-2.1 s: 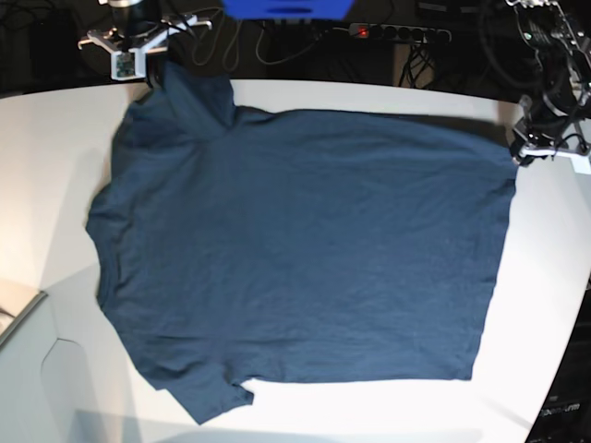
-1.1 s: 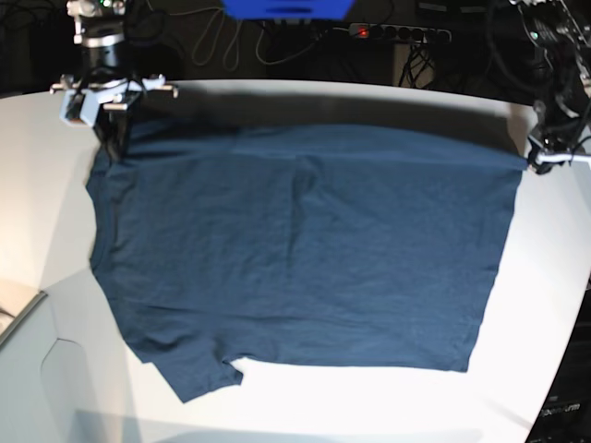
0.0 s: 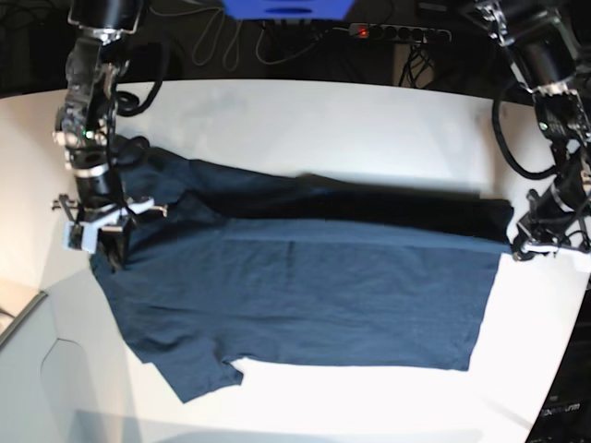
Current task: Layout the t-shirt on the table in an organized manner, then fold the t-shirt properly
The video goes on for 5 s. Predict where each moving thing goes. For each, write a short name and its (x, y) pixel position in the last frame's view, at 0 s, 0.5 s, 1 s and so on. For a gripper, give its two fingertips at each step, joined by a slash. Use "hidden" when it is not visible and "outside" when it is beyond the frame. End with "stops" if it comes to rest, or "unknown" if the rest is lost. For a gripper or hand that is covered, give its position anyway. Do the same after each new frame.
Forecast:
dark blue t-shirt: (288, 273) (290, 274) (288, 274) (288, 274) (288, 274) (288, 274) (288, 274) (289, 273) (291, 269) (297, 282) (306, 290)
robot's left gripper: (522, 255)/(521, 255) (519, 266)/(519, 267) (504, 271)/(503, 271) (518, 255)/(494, 273) (515, 216)/(491, 233) (522, 199)/(499, 217) (511, 207)/(504, 212) (507, 207)/(507, 208) (508, 198)/(507, 199) (529, 214)/(528, 215) (543, 250)/(542, 251)
robot's right gripper: (122, 264)/(120, 264) (132, 284)/(131, 283) (148, 283)/(146, 282) (154, 268)/(127, 269) (156, 213)/(126, 216) (123, 204)/(93, 204) (103, 201)/(75, 199) (110, 180)/(81, 177) (114, 179)/(111, 179) (98, 241)/(94, 241) (94, 272)/(90, 272)

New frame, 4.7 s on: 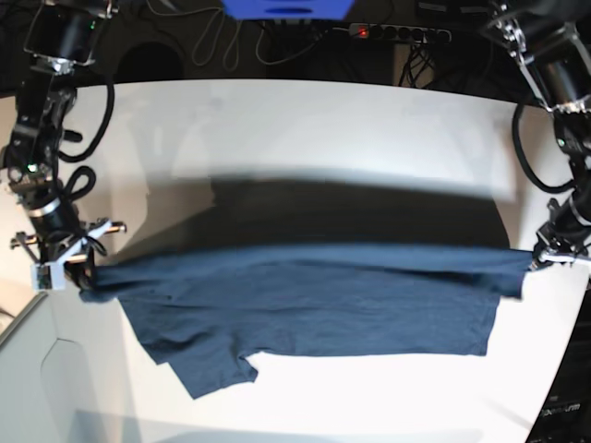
dark blue t-shirt: (301, 295) (311, 286) (316, 272) (304, 241) (297, 215) (295, 202) (296, 195) stops
robot's left gripper: (542, 257)/(541, 258) (537, 223)/(536, 224) (555, 223)/(554, 224) (542, 171)/(541, 172) (524, 134)/(523, 135) (511, 123)/(510, 123) (529, 120)/(528, 121) (535, 124)/(527, 129) (539, 125)/(524, 134) (566, 165)/(545, 179) (577, 237)/(553, 256)
robot's right gripper: (92, 282)/(88, 283) (94, 262)/(90, 262) (93, 266)/(88, 267) (100, 189)/(96, 189) (95, 126)/(91, 127) (96, 114)/(92, 114) (97, 107)/(93, 107) (110, 104)/(95, 105) (83, 126)/(61, 125) (85, 132)/(60, 131) (120, 243)/(91, 245)

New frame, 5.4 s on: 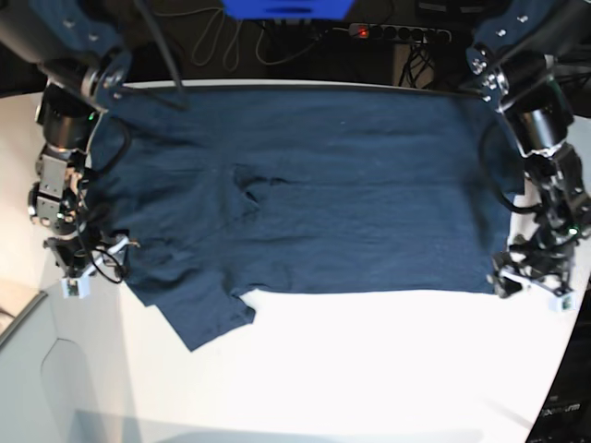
dark blue t-shirt: (295, 195) (295, 195) (295, 195) (295, 195) (295, 195) (296, 192) (297, 186) (297, 167) (295, 151) stops
robot's left gripper: (534, 278)/(505, 290) (519, 265)/(492, 278) (520, 258)/(493, 272) (510, 254)/(482, 265) (494, 258)/(493, 258) (501, 246)/(500, 247) (509, 247)/(508, 247) (516, 212)/(514, 212) (513, 187)/(512, 187) (530, 184)/(508, 185) (529, 208)/(507, 210)
robot's right gripper: (124, 272)/(97, 271) (118, 271)/(92, 268) (130, 266)/(104, 263) (140, 258)/(125, 259) (133, 259)/(131, 259) (131, 248)/(129, 248) (121, 246)/(118, 246) (122, 202)/(119, 202) (108, 177)/(106, 177) (125, 168)/(104, 171) (125, 171)/(103, 173)

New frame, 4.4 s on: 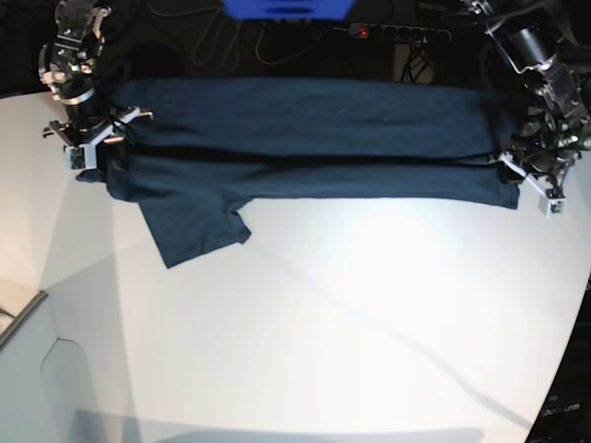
dark blue t-shirt: (295, 149) (295, 149) (295, 149) (295, 149) (296, 150) (297, 153) (297, 153) (297, 153) (298, 154) (302, 161) (307, 188)
robot's left gripper: (525, 176)/(503, 177) (537, 203)/(515, 204) (519, 212)/(498, 215) (526, 212)/(505, 217) (508, 209)/(504, 210) (521, 232)/(520, 233) (520, 229)/(519, 229) (520, 229)/(519, 229) (521, 234)/(520, 234) (522, 243)/(521, 243) (529, 285)/(528, 286)
robot's right gripper: (124, 168)/(106, 170) (125, 170)/(103, 172) (125, 171)/(103, 174) (123, 179)/(102, 182) (114, 198)/(91, 201) (126, 228)/(103, 229) (146, 245)/(121, 245) (180, 247)/(149, 253) (180, 247)/(169, 249) (177, 281)/(175, 281) (155, 328)/(153, 328)

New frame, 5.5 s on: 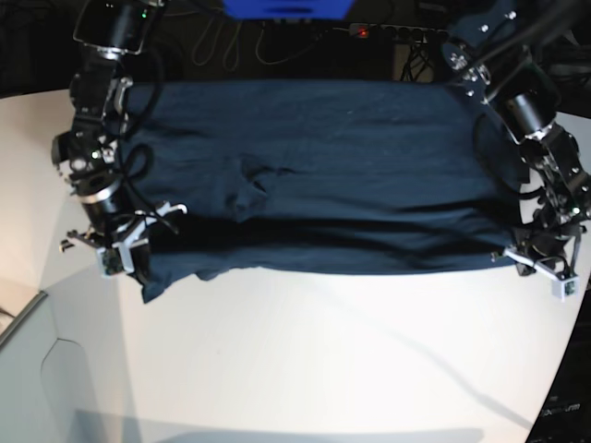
dark blue t-shirt: (307, 180) (307, 166) (306, 151) (305, 145) (304, 140) stops
robot's left gripper: (523, 269)/(522, 270) (539, 234)/(538, 235) (535, 204)/(534, 204) (536, 206)/(535, 206) (527, 193)/(526, 194) (520, 175)/(518, 176) (519, 161)/(517, 162) (521, 161)/(517, 163) (536, 151)/(511, 160) (540, 140)/(516, 150) (525, 144)/(507, 152)
robot's right gripper: (149, 281)/(147, 282) (130, 253)/(128, 254) (119, 199)/(117, 199) (120, 160)/(118, 161) (126, 140)/(124, 140) (129, 135)/(127, 135) (133, 132)/(131, 132) (134, 143)/(132, 143) (142, 141)/(116, 145) (144, 154)/(115, 158) (145, 152)/(116, 157)

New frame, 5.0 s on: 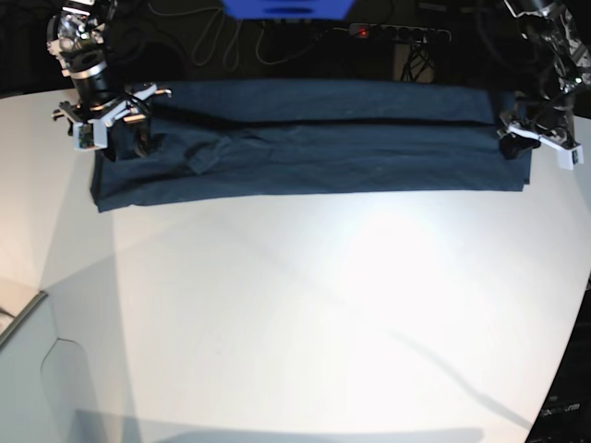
dark blue t-shirt: (304, 140) (304, 141) (307, 164) (268, 161) (248, 160) (239, 160) stops
robot's left gripper: (525, 144)/(507, 152) (514, 151)/(512, 152) (524, 206)/(522, 206) (401, 208)/(398, 208) (291, 190)/(288, 190) (246, 171)/(243, 170) (256, 185)/(225, 173) (318, 232)/(279, 215) (489, 222)/(461, 230) (496, 207)/(469, 216) (493, 194)/(466, 204)
robot's right gripper: (145, 152)/(116, 157) (164, 138)/(137, 142) (169, 147)/(143, 150) (169, 149)/(143, 151) (169, 149)/(143, 151) (169, 149)/(143, 152) (168, 154)/(142, 157) (130, 181)/(102, 182) (124, 168)/(91, 167) (124, 162)/(92, 157) (129, 161)/(107, 158)

